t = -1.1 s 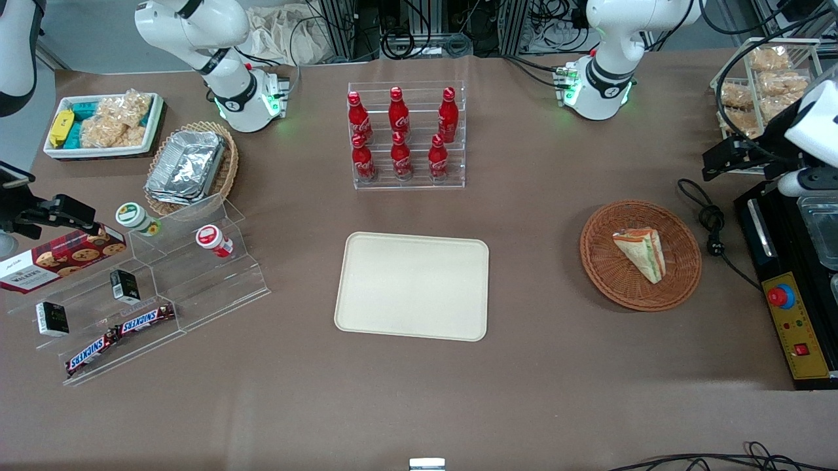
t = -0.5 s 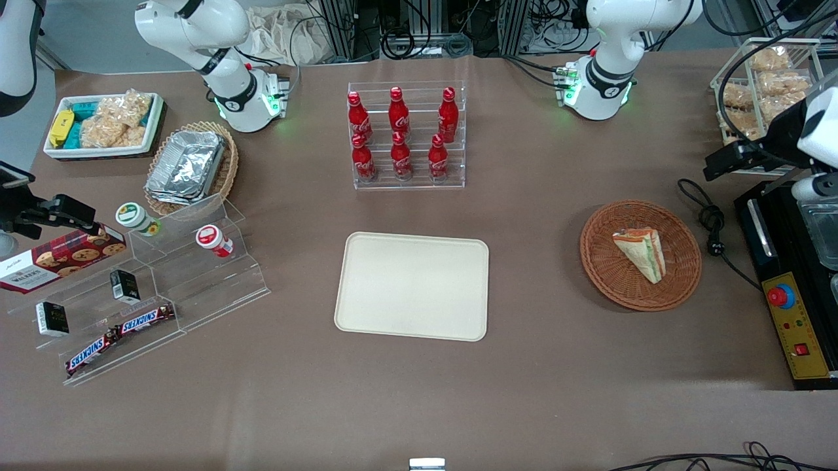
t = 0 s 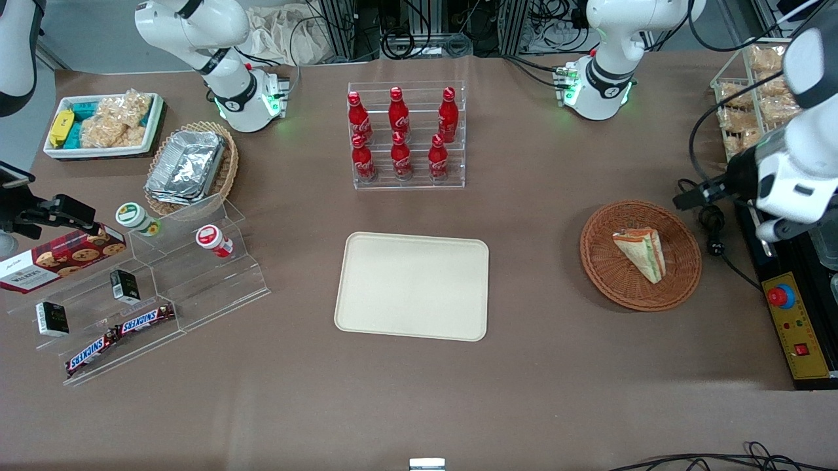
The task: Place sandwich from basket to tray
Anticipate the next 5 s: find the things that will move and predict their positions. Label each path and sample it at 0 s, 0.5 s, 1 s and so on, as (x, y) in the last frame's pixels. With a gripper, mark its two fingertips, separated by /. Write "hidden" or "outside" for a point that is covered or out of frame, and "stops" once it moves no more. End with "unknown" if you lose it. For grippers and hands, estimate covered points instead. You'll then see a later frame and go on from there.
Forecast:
triangular wrapped sandwich: (642, 253) (642, 253) (642, 253) (642, 253) (649, 250) (623, 244) (547, 252) (499, 272) (481, 279) (476, 281) (472, 282)
gripper: (681, 212)/(721, 193) (646, 240)/(676, 219) (634, 254)/(660, 233) (632, 259)/(650, 244) (646, 252)/(652, 246) (624, 238)/(630, 234) (541, 237)/(548, 236) (489, 259)/(496, 259) (474, 269)/(483, 271) (463, 274)/(491, 278) (515, 294)/(555, 289)

